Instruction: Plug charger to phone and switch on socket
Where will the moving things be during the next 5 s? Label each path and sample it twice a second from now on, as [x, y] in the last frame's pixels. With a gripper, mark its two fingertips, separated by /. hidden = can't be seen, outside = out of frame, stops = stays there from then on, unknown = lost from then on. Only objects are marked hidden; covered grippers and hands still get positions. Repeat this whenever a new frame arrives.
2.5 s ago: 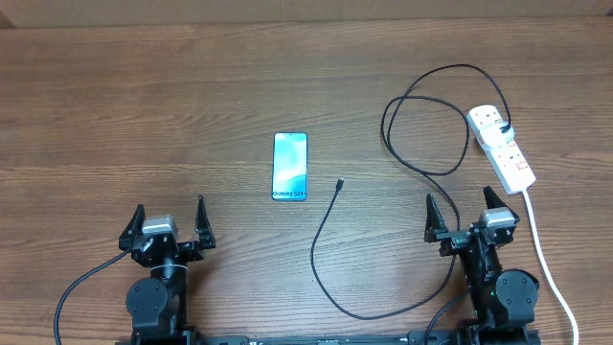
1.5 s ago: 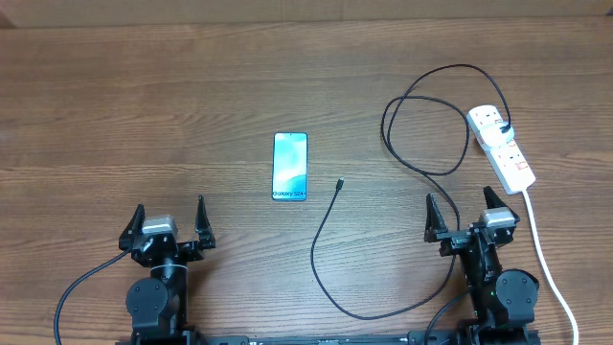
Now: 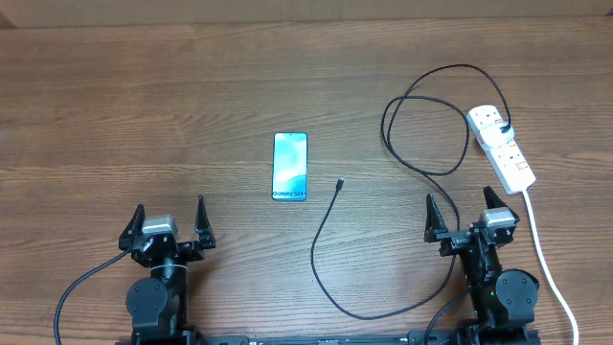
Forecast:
robot's left gripper: [144, 207]/[197, 201] [144, 207]/[197, 201] [144, 207]/[197, 201] [144, 207]/[197, 201] [144, 207]/[197, 201] [144, 207]/[197, 201] [149, 206]/[202, 201] [165, 186]/[210, 196] [101, 180]/[165, 180] [142, 118]/[200, 108] [217, 141]/[272, 135]

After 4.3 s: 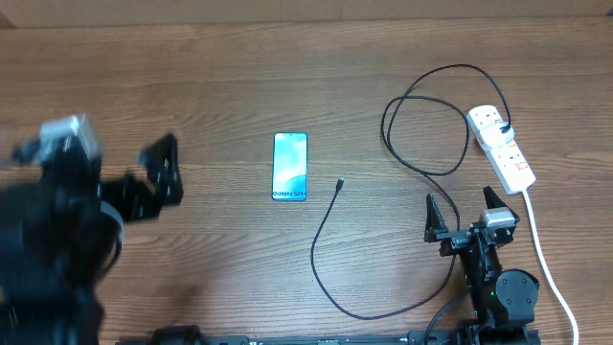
robot's left gripper: [104, 153]/[170, 139] [202, 129]/[256, 120] [240, 138]/[292, 135] [264, 152]/[310, 149] [270, 153]/[313, 154] [268, 152]/[311, 153] [255, 152]/[302, 151] [262, 145]/[309, 145] [266, 163]/[309, 164] [265, 157]/[308, 158] [269, 156]/[311, 157]

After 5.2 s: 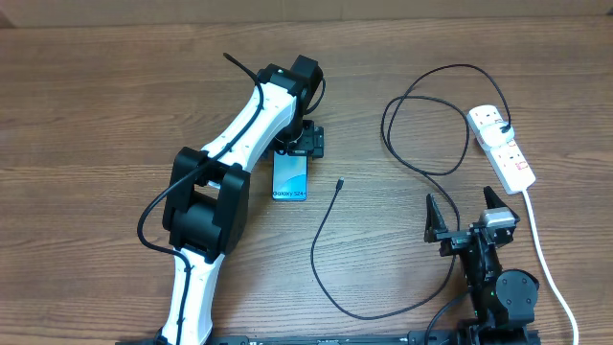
robot's left gripper: [269, 156]/[311, 157] [268, 165]/[310, 165] [269, 163]/[311, 164] [268, 163]/[309, 164] [269, 167]/[311, 167] [272, 168]/[309, 168] [273, 169]/[308, 169] [274, 169]/[306, 169] stops

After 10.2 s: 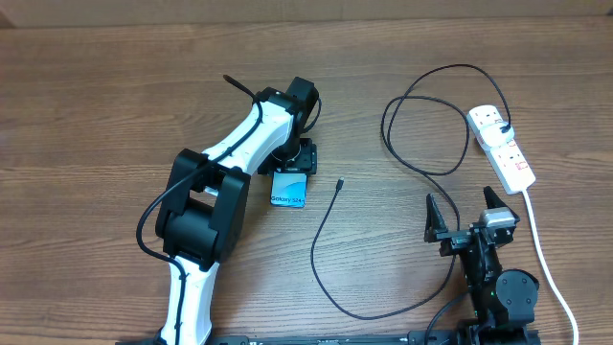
robot's left gripper: [274, 175]/[306, 175] [274, 175]/[305, 175] [273, 176]/[304, 176] [267, 176]/[297, 174] [261, 173]/[303, 172] [260, 173]/[301, 173] [259, 180]/[298, 180] [262, 179]/[296, 179] [261, 177]/[298, 177] [262, 172]/[298, 172] [264, 171]/[296, 171]

